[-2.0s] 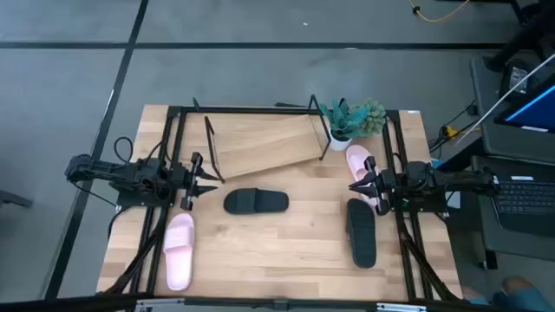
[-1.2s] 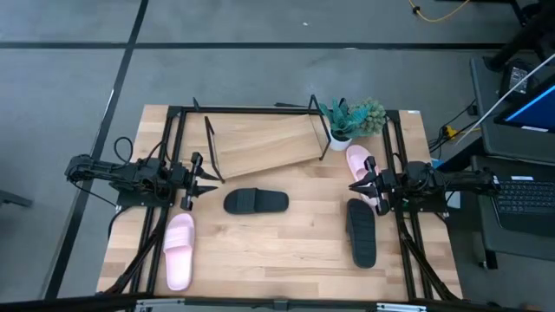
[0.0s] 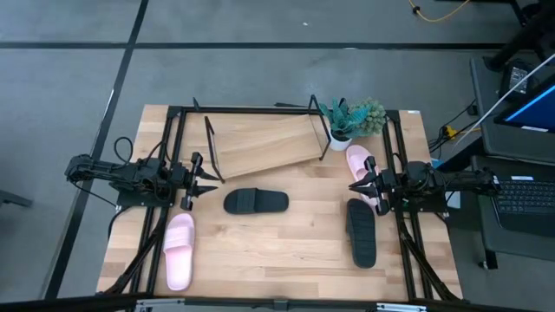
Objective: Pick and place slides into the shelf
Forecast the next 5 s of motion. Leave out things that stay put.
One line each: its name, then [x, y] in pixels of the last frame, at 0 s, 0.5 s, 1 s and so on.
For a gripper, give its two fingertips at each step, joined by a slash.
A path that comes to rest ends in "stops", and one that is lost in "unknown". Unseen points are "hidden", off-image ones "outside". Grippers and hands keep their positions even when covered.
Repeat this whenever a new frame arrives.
robot's left gripper: [220, 181]/[218, 187] [220, 180]/[218, 187] [220, 181]/[218, 187] [220, 181]/[218, 187] [220, 181]/[218, 187] [219, 176]/[218, 183] [220, 177]/[220, 178] [221, 167]/[221, 167] [228, 167]/[228, 167] stops
robot's right gripper: [350, 189]/[349, 187] [350, 189]/[349, 187] [350, 189]/[349, 187] [350, 189]/[349, 187] [350, 189]/[349, 187] [350, 188]/[350, 186] [350, 188]/[350, 186] [354, 173]/[354, 173] [347, 165]/[347, 165] [357, 165]/[357, 165] [370, 176]/[370, 176]

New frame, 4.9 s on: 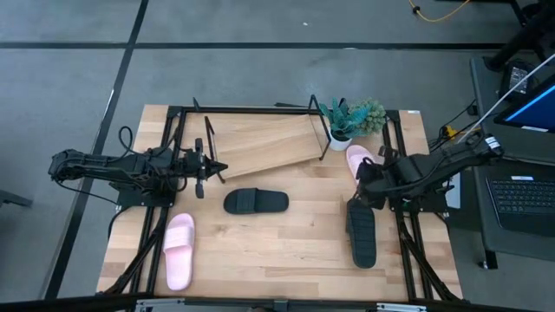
robot's right gripper: [370, 175]/[370, 175] [370, 178]/[371, 175] [369, 174]/[372, 165] [366, 175]/[369, 165] [365, 177]/[367, 167] [362, 178]/[365, 169] [362, 178]/[365, 169] [362, 180]/[365, 171] [360, 181]/[363, 172] [361, 175]/[365, 167] [362, 171]/[367, 163]

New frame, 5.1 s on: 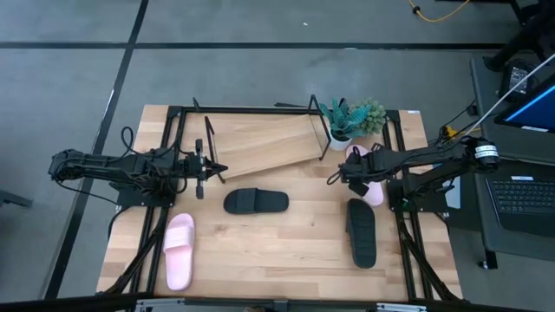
robot's right gripper: [362, 171]/[367, 163] [364, 169]/[364, 169] [354, 173]/[354, 173] [357, 172]/[357, 172] [358, 173]/[359, 171] [351, 169]/[353, 165] [340, 177]/[341, 174] [348, 174]/[350, 170] [355, 175]/[360, 164] [357, 174]/[362, 164] [360, 171]/[365, 161]

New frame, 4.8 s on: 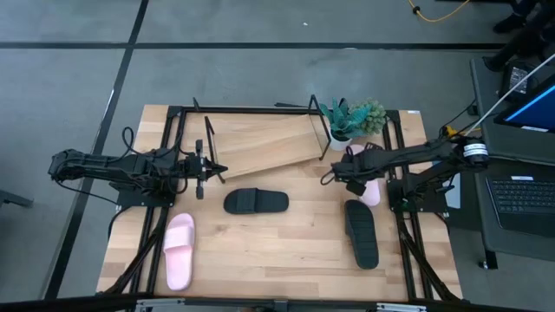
pink slide sandal: [363, 175] [363, 175] [362, 173] [351, 172] [349, 172] [344, 167] [329, 149] [313, 129] [301, 127] [301, 130] [303, 133]
robot's right gripper: [359, 172]/[364, 162] [361, 168]/[365, 161] [364, 165]/[364, 165] [354, 161]/[354, 161] [356, 158]/[356, 158] [351, 156]/[351, 156] [338, 136]/[338, 136] [319, 115]/[319, 115] [302, 115]/[302, 114] [299, 121]/[299, 121] [304, 123]/[304, 122]

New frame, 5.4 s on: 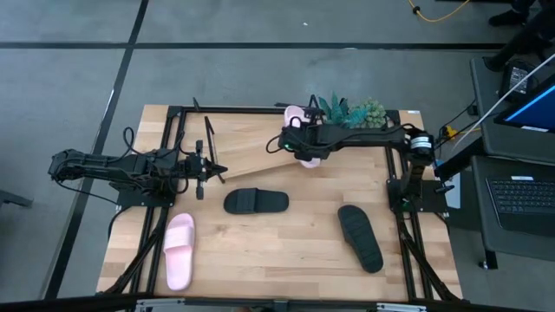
robot's right gripper: [304, 125]/[304, 125] [306, 123]/[306, 123] [307, 123]/[307, 123] [307, 122]/[307, 122] [307, 121]/[307, 120] [307, 122]/[307, 121] [306, 125]/[307, 121] [300, 124]/[301, 118] [292, 123]/[293, 119] [287, 148]/[287, 148] [282, 165]/[282, 165]

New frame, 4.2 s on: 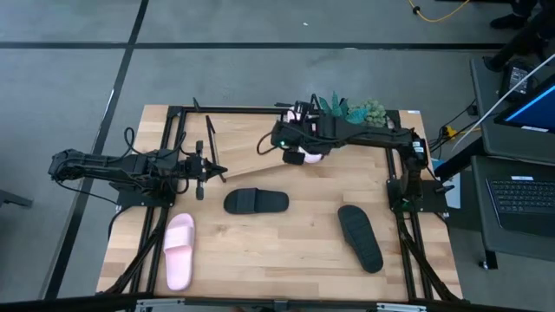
robot's left gripper: [228, 170]/[228, 170] [227, 179]/[227, 179] [227, 183]/[227, 183] [221, 182]/[221, 182] [219, 191]/[219, 191] [217, 209]/[217, 209] [206, 234]/[206, 234] [203, 248]/[203, 248] [200, 248]/[200, 248] [198, 243]/[200, 248] [185, 243]/[188, 252]
robot's right gripper: [289, 128]/[289, 128] [283, 161]/[283, 160] [284, 163]/[284, 162] [294, 164]/[294, 164] [296, 161]/[296, 161] [297, 163]/[297, 163] [296, 167]/[296, 167] [295, 173]/[295, 173] stops

